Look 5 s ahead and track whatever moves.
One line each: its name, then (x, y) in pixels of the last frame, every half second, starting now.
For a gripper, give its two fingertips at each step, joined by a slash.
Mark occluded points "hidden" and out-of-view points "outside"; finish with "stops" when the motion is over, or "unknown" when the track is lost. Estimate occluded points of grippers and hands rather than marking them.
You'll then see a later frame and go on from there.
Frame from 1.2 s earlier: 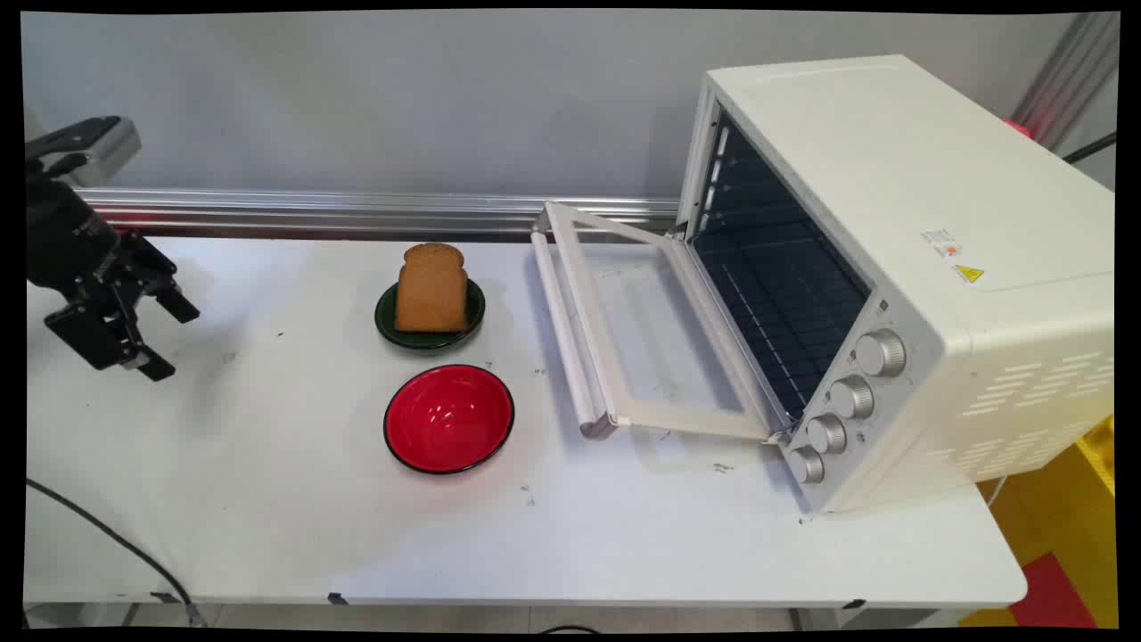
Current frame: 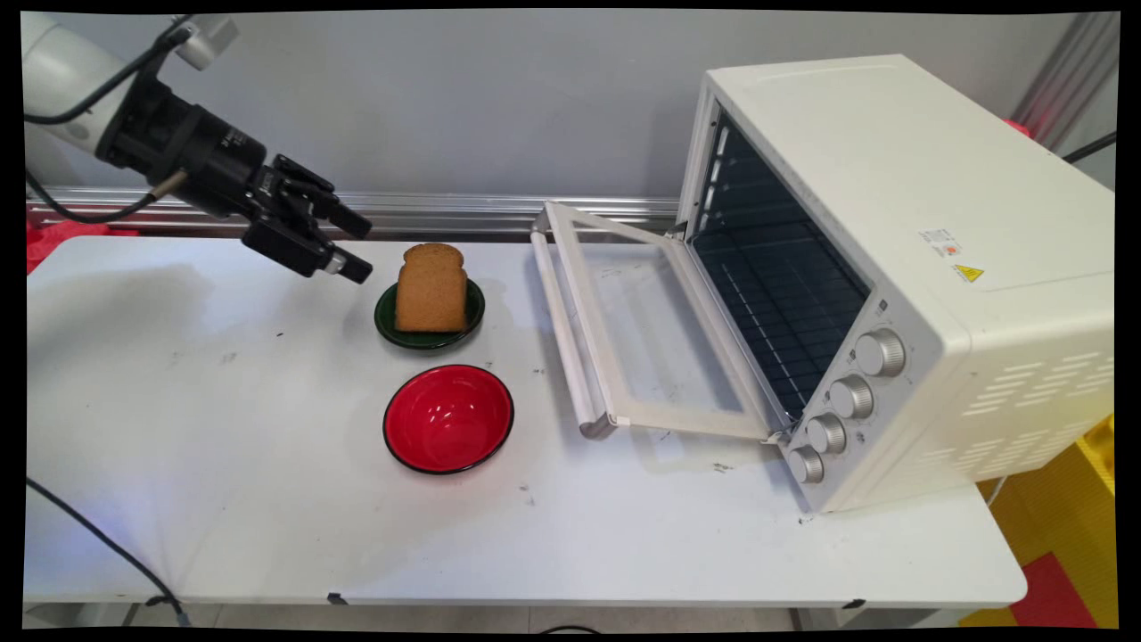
oven door with glass and handle: (647, 323) (647, 323) (647, 323) (647, 323) (647, 323) (647, 323) (649, 320) (653, 311) (668, 295) (689, 281) (712, 269)
black robot gripper: (365, 276)/(365, 232) (387, 269)/(391, 249) (421, 276)/(425, 268) (480, 307)/(483, 299) (531, 333)/(534, 326) (552, 341)/(556, 334) (564, 338)/(567, 331) (574, 321)/(577, 314) (599, 288)/(602, 281) (627, 257)/(631, 250) (656, 244)/(659, 239)

